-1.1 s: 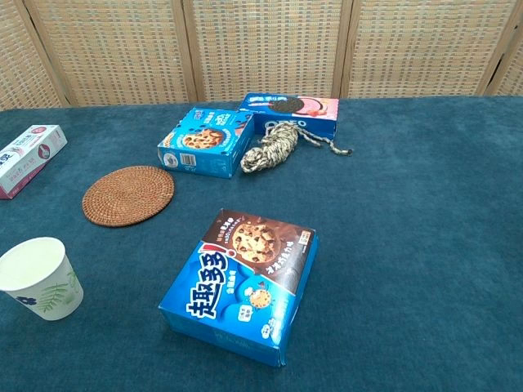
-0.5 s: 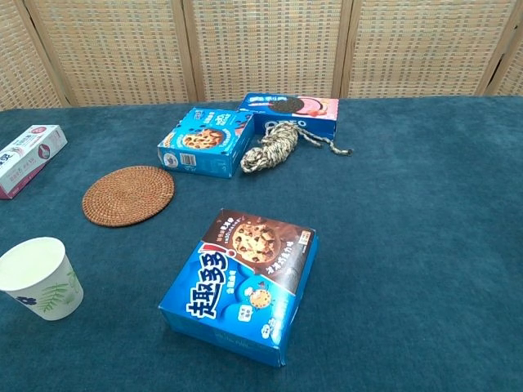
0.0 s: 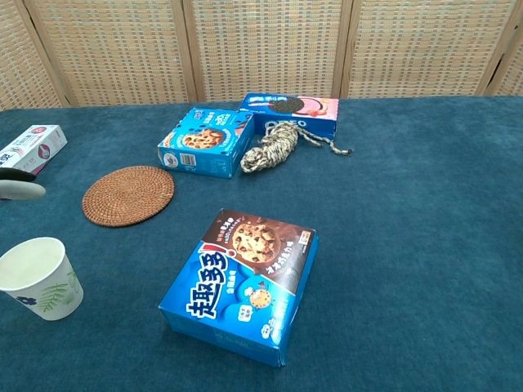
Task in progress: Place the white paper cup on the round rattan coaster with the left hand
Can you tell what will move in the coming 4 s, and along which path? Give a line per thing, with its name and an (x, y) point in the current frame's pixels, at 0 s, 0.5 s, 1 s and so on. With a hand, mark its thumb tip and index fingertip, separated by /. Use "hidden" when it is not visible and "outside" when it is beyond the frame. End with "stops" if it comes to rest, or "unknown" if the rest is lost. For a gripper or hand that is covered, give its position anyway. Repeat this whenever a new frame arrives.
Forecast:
white paper cup with leaf print: (42, 278) (42, 278) (36, 273) (42, 213) (65, 156) (99, 159) (112, 165) (116, 169) (116, 169)
left robot hand: (0, 290)/(44, 192) (16, 310)/(99, 208) (31, 293)/(86, 231) (39, 228)/(84, 177) (64, 166)/(97, 126) (101, 168)/(128, 133) (114, 174)/(137, 137) (105, 176)/(137, 122) (93, 171)/(128, 112)

